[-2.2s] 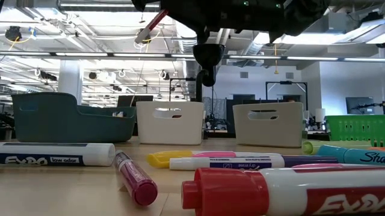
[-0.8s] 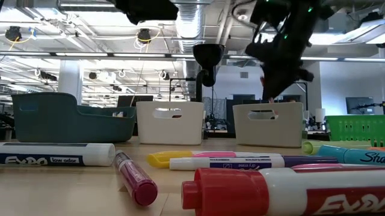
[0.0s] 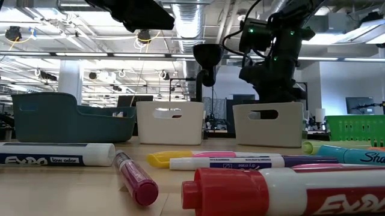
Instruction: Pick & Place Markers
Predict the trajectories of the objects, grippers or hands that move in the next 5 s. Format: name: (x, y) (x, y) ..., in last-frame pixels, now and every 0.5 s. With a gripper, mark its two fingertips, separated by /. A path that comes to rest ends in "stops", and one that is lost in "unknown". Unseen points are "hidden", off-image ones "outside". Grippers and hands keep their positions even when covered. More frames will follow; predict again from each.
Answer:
thick blue Expo marker: (49, 154) (49, 154) (49, 154) (49, 154) (49, 154) (53, 145) (87, 97) (169, 60) (165, 101) (164, 112) hidden
robot's left gripper: (173, 26)/(174, 22) (166, 14)/(159, 4) (99, 64)/(85, 51) (76, 107)/(59, 98) (39, 153)/(14, 148) (36, 165)/(16, 164) (85, 91)/(78, 86) (168, 62)/(170, 59) (168, 105)/(172, 104) (168, 112)/(172, 110) (169, 110)/(173, 109)
robot's right gripper: (263, 121)/(268, 123) (234, 75)/(238, 79) (223, 51)/(225, 57) (217, 47)/(219, 53) (215, 46)/(217, 51) (217, 52)/(219, 56) stops

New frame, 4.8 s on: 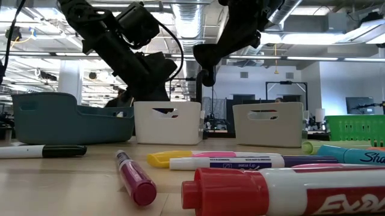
thin purple dry-erase marker: (253, 163) (253, 163) (253, 163) (253, 163) (253, 163) (253, 163) (252, 163) (229, 77) (253, 66) (274, 70) hidden
robot's left gripper: (167, 112)/(172, 110) (174, 80)/(177, 78) (171, 38)/(172, 33) (171, 39)/(173, 34) (171, 41)/(172, 37) (169, 48)/(170, 44) (166, 55)/(167, 51) stops
robot's right gripper: (217, 52)/(218, 56) (217, 51)/(218, 55) (231, 43)/(231, 49) (269, 66)/(262, 73) (298, 142)/(283, 142) (286, 159)/(275, 156) (291, 189)/(280, 183) (260, 94)/(256, 97) (244, 34)/(245, 36) (279, 94)/(281, 94) (276, 131)/(281, 129)

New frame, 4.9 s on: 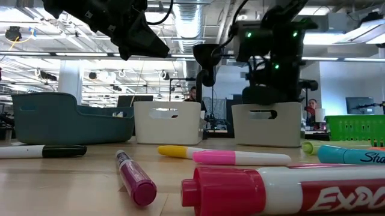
turquoise Sharpie highlighter: (360, 156) (360, 156) (360, 156) (360, 156) (360, 156) (361, 156) (364, 156) (279, 64) (211, 21) (180, 18) (153, 29)
robot's left gripper: (167, 55)/(168, 51) (167, 55)/(168, 51) (167, 55)/(168, 52) (167, 55)/(168, 52) (166, 56)/(168, 52) (166, 56)/(168, 52) (166, 56)/(168, 52) (166, 56)/(168, 52) (170, 36)/(167, 31) (189, 38)/(187, 28) (189, 32)/(188, 28)
robot's right gripper: (277, 128)/(280, 127) (277, 126)/(284, 122) (253, 54)/(259, 58) (262, 41)/(262, 49) (337, 79)/(347, 94) (343, 147)/(354, 150) (355, 180)/(362, 179) (254, 45)/(257, 54) outside outside outside

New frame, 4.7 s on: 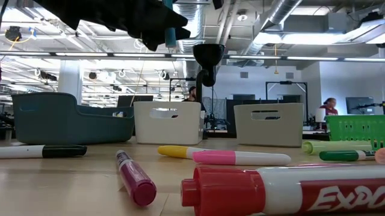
turquoise Sharpie highlighter: (169, 16) (142, 39) (116, 62) (90, 87) (77, 107) hidden hidden hidden hidden hidden hidden
orange highlighter: (381, 156) (381, 156) (381, 156) (381, 156) (381, 156) (381, 156) (381, 156) (381, 156) (381, 156) (381, 156) (324, 115)
robot's left gripper: (190, 34)/(187, 23) (189, 33)/(188, 30) (161, 60)/(161, 59) (116, 75)/(117, 73) (101, 121)/(103, 120) (107, 114)/(110, 113) (133, 42)/(131, 35) (139, 38)/(137, 32) stops
robot's right gripper: outside outside outside (221, 4)/(223, 17) (222, 15)/(223, 26) (219, 22)/(221, 31) (242, 57)/(238, 67) outside/(372, 113) outside outside/(384, 143) outside

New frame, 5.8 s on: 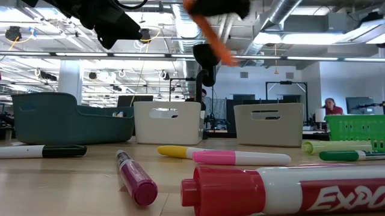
orange highlighter: (209, 32) (169, 54) (128, 76) (107, 97) hidden hidden hidden hidden hidden hidden hidden
black-capped permanent marker: (36, 152) (36, 152) (36, 152) (36, 152) (36, 152) (36, 152) (36, 152) (36, 152) (38, 152) (37, 152) (59, 132)
robot's left gripper: (142, 37)/(140, 30) (140, 35)/(138, 28) (138, 24)/(134, 16) (138, 24)/(134, 16) (138, 24)/(134, 17) (122, 7)/outside (82, 56)/(68, 43) (4, 131)/outside (29, 148)/(17, 146) (26, 155)/(9, 156) (25, 154)/(21, 154)
robot's right gripper: (188, 16)/(191, 20) (153, 62)/(157, 65) (126, 59)/(128, 64) (98, 79)/(102, 84) (96, 74)/(104, 82) (143, 38)/(148, 46) (191, 10)/(192, 18) outside/(199, 11) (186, 3)/(185, 13) (184, 4)/(184, 14) outside/(185, 8)

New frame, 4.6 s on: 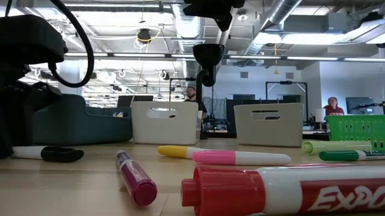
black-capped permanent marker: (37, 152) (65, 127) (90, 101) (115, 76) (136, 57) (140, 68) (236, 76) (332, 85) (356, 113) hidden hidden
robot's left gripper: (27, 159)/(9, 162) (38, 138)/(36, 138) (101, 68)/(100, 67) (109, 69)/(108, 68) (115, 67)/(114, 67) (124, 71)/(123, 70) (124, 70)/(123, 69) (121, 73)/(120, 71) (122, 73)/(121, 71) (126, 75)/(126, 73) (130, 77)/(130, 76)
robot's right gripper: (184, 1)/(184, 11) (189, 3)/(188, 14) (151, 42)/(152, 49) (136, 52)/(138, 60) (136, 53)/(137, 56) (143, 65)/(144, 67) (219, 63)/(220, 64) (334, 67)/(336, 66) (361, 102)/(366, 102) (353, 113)/(358, 112) (364, 116)/(368, 114)

